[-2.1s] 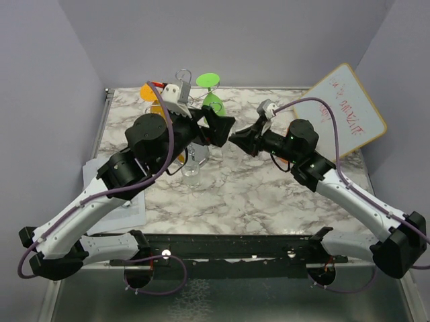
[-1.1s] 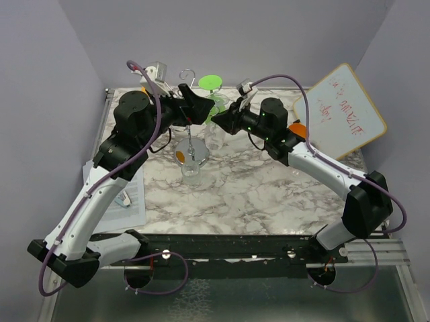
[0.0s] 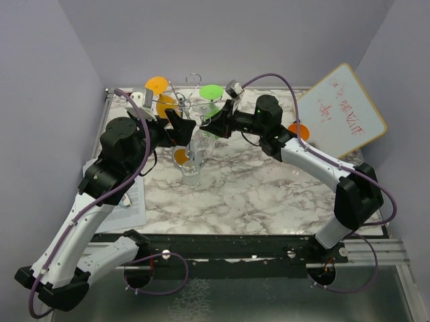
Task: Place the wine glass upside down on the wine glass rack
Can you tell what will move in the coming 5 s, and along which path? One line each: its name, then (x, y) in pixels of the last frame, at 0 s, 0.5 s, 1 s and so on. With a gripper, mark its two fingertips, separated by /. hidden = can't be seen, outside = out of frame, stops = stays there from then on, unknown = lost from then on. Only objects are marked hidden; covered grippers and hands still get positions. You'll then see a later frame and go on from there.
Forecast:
robot's left gripper: (169, 119)/(194, 121) (171, 123)/(190, 124) (150, 126)/(171, 119) (167, 129)/(174, 126) (170, 128)/(176, 125) (168, 129)/(174, 127) (162, 132)/(174, 128) (153, 131)/(175, 125) (145, 151)/(171, 150) (165, 184)/(182, 176) (177, 177)/(190, 169)
robot's right gripper: (200, 127)/(201, 125) (199, 126)/(200, 125) (200, 125)/(201, 124) (199, 128)/(199, 127) (197, 137)/(197, 136) (204, 134)/(204, 132) (203, 135)/(207, 129) (203, 143)/(211, 128) (226, 157)/(236, 145) (235, 173)/(244, 168) (236, 175)/(245, 173)

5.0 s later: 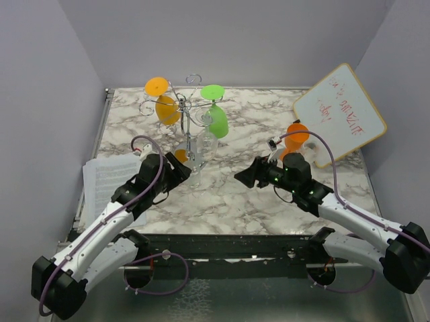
ribbed clear goblet: (191, 174) (191, 174) (193, 176) (197, 176) (199, 175) (202, 171) (205, 167) (211, 166) (211, 168) (210, 173) (216, 178)
robot's left gripper: (177, 178)/(190, 170) (181, 176)/(191, 170) (184, 178)/(184, 177) (188, 184)/(188, 183) (188, 175)/(188, 175) (190, 171)/(190, 171) (194, 170)/(194, 170) (197, 169)/(197, 169) (198, 169)/(198, 169) (198, 176)/(199, 171) (189, 184)/(192, 174)
robot's right gripper: (235, 175)/(245, 173) (235, 176)/(244, 174) (235, 179)/(244, 180) (229, 181)/(237, 188) (214, 166)/(220, 174) (223, 157)/(229, 165) (221, 157)/(229, 164) (224, 156)/(223, 162) (227, 159)/(225, 162) (224, 161)/(226, 165) (226, 167)/(232, 171)

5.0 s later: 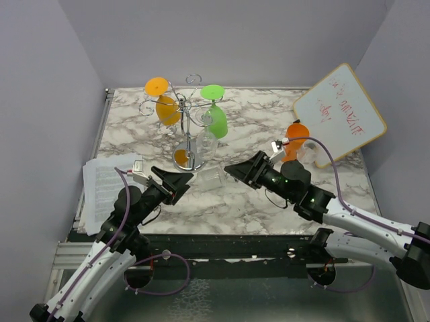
ribbed clear goblet: (216, 178) (229, 179) (225, 180) (219, 183) (217, 184) (214, 182) (200, 169) (163, 143) (135, 135) (147, 134) (155, 127)
robot's left gripper: (189, 184)/(192, 174) (181, 177)/(198, 174) (208, 171)/(217, 188) (216, 181)/(219, 200) (217, 185)/(219, 200) (216, 183)/(219, 197) (204, 172)/(210, 188) (158, 147)/(175, 152) (134, 140)/(152, 137) (143, 136)/(162, 135) (146, 126)/(165, 128)
robot's right gripper: (226, 167)/(232, 172) (233, 168)/(245, 169) (227, 171)/(238, 167) (219, 173)/(228, 168) (216, 174)/(226, 169) (215, 172)/(225, 165) (212, 154)/(226, 148) (226, 143)/(241, 139) (231, 143)/(247, 139) (231, 142)/(248, 139) (234, 141)/(250, 137)

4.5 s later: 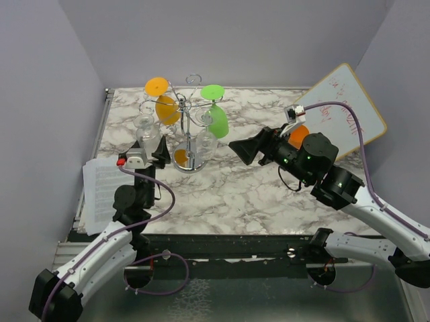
ribbed clear goblet: (147, 134) (155, 127) (162, 121) (156, 118) (149, 116) (146, 119) (150, 122) stops
robot's left gripper: (143, 136)/(163, 135) (146, 126)/(165, 127) (157, 122)/(174, 126) (152, 119)/(170, 121) (145, 117)/(162, 118) (140, 122)/(158, 122) (147, 124)/(165, 127) (146, 125)/(166, 128) (146, 127)/(169, 130) (136, 141)/(157, 138) (123, 143)/(141, 130)
robot's right gripper: (231, 142)/(248, 139) (234, 141)/(250, 137) (235, 140)/(251, 137) (234, 141)/(250, 138) (234, 142)/(250, 139) (234, 143)/(250, 141) (235, 144)/(250, 142) (234, 144)/(250, 142) (235, 144)/(250, 142) (246, 139)/(265, 138) (244, 133)/(267, 133)

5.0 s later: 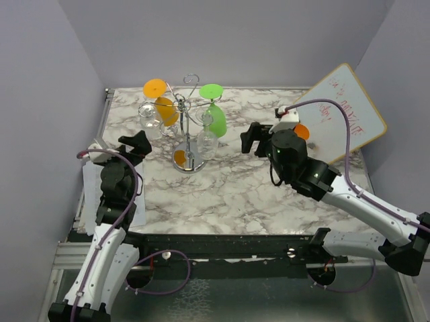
orange wine glass: (294, 142) (292, 142) (291, 143) (290, 135) (288, 122) (293, 113) (302, 107) (301, 105) (300, 105) (296, 106) (286, 103)
robot's left gripper: (124, 144)/(142, 131) (102, 130)/(129, 118) (108, 124)/(136, 115) (120, 118)/(148, 113) (158, 105)/(176, 113) (191, 102)/(200, 106) (249, 113)/(262, 115) (267, 97)/(278, 96) (276, 91)/(282, 87) (277, 87)/(280, 85) (278, 83)/(278, 83)
robot's right gripper: (244, 133)/(267, 133) (277, 128)/(297, 133) (277, 133)/(290, 135) (280, 130)/(280, 130) (288, 116)/(288, 116) (308, 114)/(308, 114) (323, 114)/(323, 114) (322, 113)/(322, 113) (320, 116)/(320, 116) (310, 125)/(310, 125) (308, 133)/(310, 127)

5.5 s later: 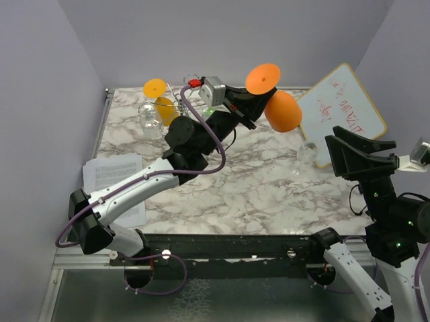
orange wine glass: (275, 99) (274, 119) (270, 131) (270, 138) (266, 153) (259, 166) (238, 166) (215, 163) (184, 150) (187, 141) (184, 136)
robot's left gripper: (274, 85)/(274, 85) (280, 114)/(280, 114) (274, 129)/(274, 130) (251, 149)/(259, 165) (248, 156)/(257, 161) (252, 164)/(257, 165) (247, 171)/(247, 171) (216, 153)/(216, 153) (181, 137)/(181, 137) (185, 126)/(185, 126) (182, 120)/(182, 120)
robot's right gripper: (328, 133)/(334, 125) (291, 120)/(295, 113) (280, 123)/(280, 123) (282, 135)/(282, 135) (275, 152)/(275, 152) (267, 164)/(267, 164) (263, 169)/(266, 166) (268, 157)/(276, 158) (277, 155)/(285, 158) (282, 159)/(290, 163) (283, 161)/(291, 166)

